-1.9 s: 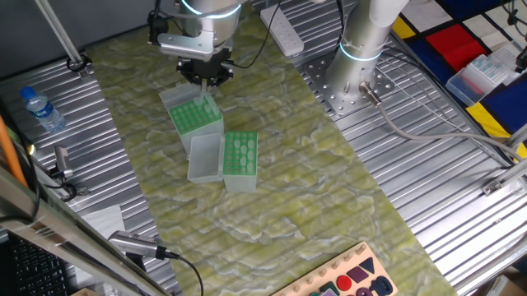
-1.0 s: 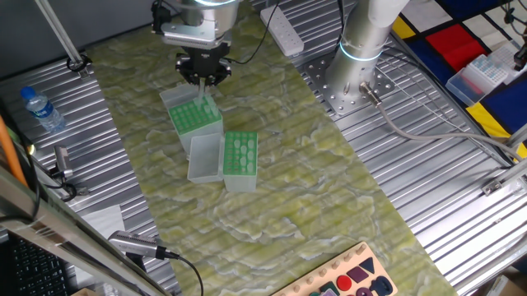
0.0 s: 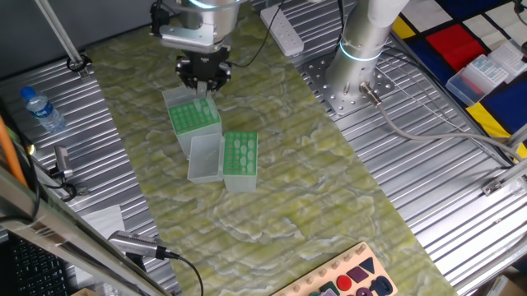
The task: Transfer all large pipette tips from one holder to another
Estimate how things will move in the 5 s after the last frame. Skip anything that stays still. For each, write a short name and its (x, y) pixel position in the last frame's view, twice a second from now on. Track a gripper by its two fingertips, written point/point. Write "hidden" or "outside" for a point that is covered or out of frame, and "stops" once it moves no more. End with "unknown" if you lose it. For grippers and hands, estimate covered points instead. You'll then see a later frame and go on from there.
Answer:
gripper: (205, 92)/(197, 91) (212, 109)/(204, 107) (226, 134)/(220, 130) (237, 152)/(233, 147) (243, 161)/(239, 156) (241, 163)/(237, 158) (243, 164)/(239, 158) (245, 163)/(241, 157) (243, 162)/(242, 159) (244, 161)/(242, 159) (238, 153)/(237, 151)

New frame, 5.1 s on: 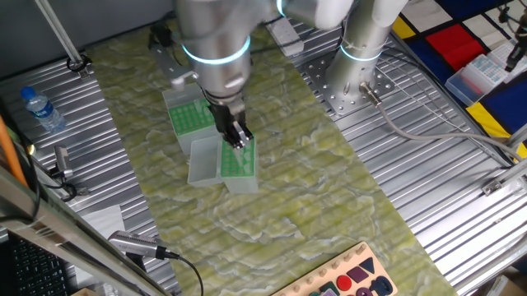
large clear pipette tip: (240, 158) (237, 150) (236, 143) (230, 134) (218, 123) (206, 111) (202, 106) (203, 103) (205, 101) stops
gripper: (235, 146)/(233, 143) (231, 137)/(229, 134) (231, 130)/(228, 127) (229, 120)/(226, 118) (218, 106)/(215, 105) (206, 104)/(202, 103) (203, 103)/(200, 102) (206, 100)/(202, 99) stops

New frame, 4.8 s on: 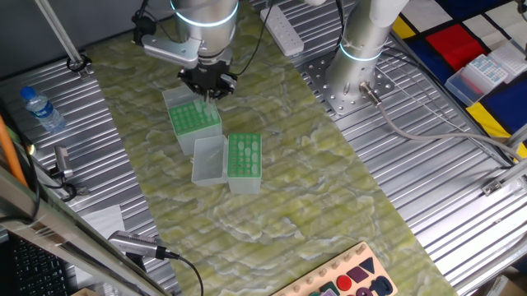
gripper: (209, 99)/(206, 98) (211, 100)/(207, 99) (212, 99)/(208, 99) (214, 100)/(206, 99) (214, 109)/(207, 106) (222, 129)/(215, 125) (238, 153)/(233, 148) (248, 166)/(245, 161) stops

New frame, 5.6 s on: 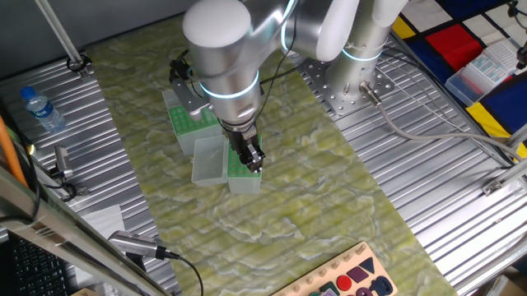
large clear pipette tip: (254, 171) (254, 171) (254, 171) (254, 171) (254, 171) (254, 171) (254, 170) (250, 167) (247, 162) (245, 153) (235, 140)
gripper: (253, 169)/(245, 157) (258, 172)/(250, 161) (258, 172)/(253, 165) (258, 172)/(254, 166) (258, 172)/(254, 167) (257, 172)/(254, 167) (254, 163)/(252, 161) (247, 156)/(245, 153) (241, 147)/(239, 144) (240, 138)/(238, 135) (230, 125)/(227, 122)

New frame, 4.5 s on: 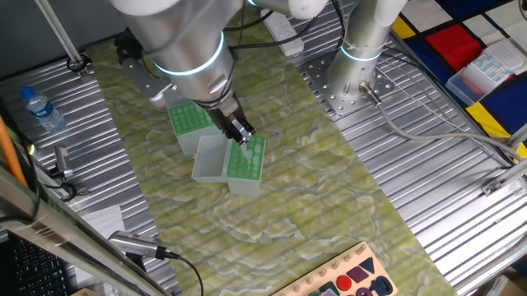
large clear pipette tip: (245, 153) (235, 140) (221, 124) (211, 118) hidden hidden hidden hidden hidden hidden hidden
gripper: (240, 138)/(238, 135) (230, 125)/(227, 122) (221, 115)/(217, 114) (214, 111)/(210, 110) (210, 110)/(206, 110) (207, 112)/(203, 111) (208, 110)/(204, 110) (209, 110)/(205, 109) stops

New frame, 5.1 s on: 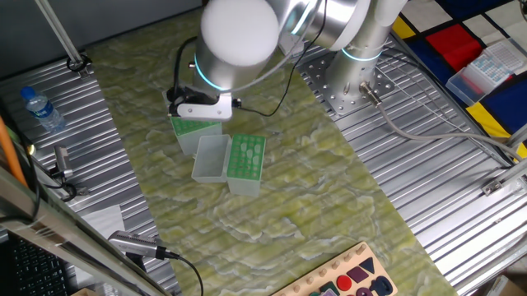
gripper: (211, 107)/(207, 107) (211, 107)/(207, 107) (210, 108)/(206, 108) (214, 108)/(202, 108) (220, 113)/(204, 111) (236, 133)/(222, 127) (254, 152)/(243, 143) (255, 150)/(245, 141) (253, 148)/(241, 140) (251, 144)/(239, 137) (247, 143)/(238, 138)

